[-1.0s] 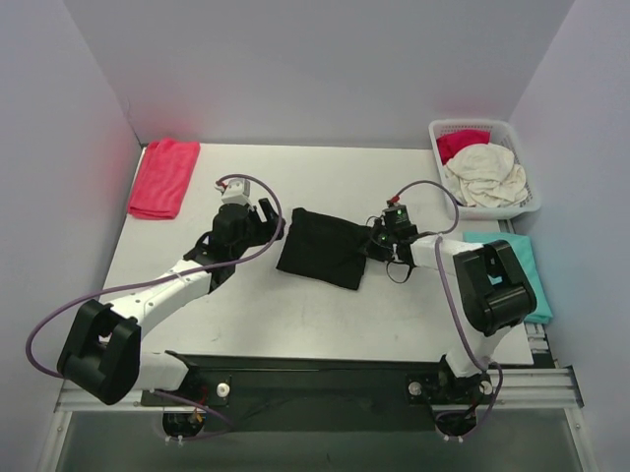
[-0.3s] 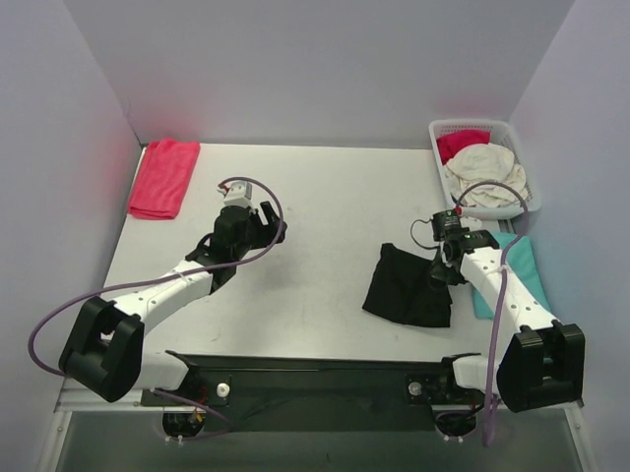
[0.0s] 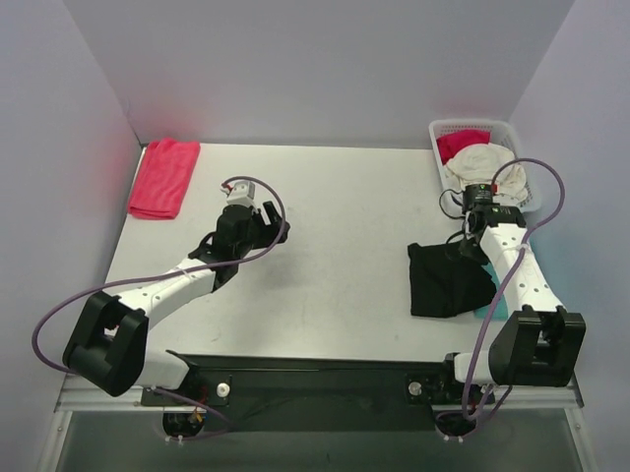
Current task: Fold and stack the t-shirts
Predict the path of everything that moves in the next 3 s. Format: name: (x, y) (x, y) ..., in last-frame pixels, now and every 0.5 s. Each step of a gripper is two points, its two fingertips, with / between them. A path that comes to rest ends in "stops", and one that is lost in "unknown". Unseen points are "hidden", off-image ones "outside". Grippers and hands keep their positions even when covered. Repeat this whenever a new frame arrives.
black folded t-shirt: (449, 280) (479, 276) (498, 278) (503, 278) stops
left gripper: (268, 203)/(287, 227) (271, 204)/(289, 228) (272, 203)/(290, 228) (273, 204)/(290, 229) (273, 204)/(291, 229) (274, 210)/(289, 236) (275, 219)/(285, 246)
right gripper: (469, 253)/(466, 259) (503, 242)/(499, 248) (526, 236)/(521, 242) (529, 225)/(518, 230) (494, 208)/(487, 217) (430, 214)/(426, 237) (357, 226)/(357, 265)

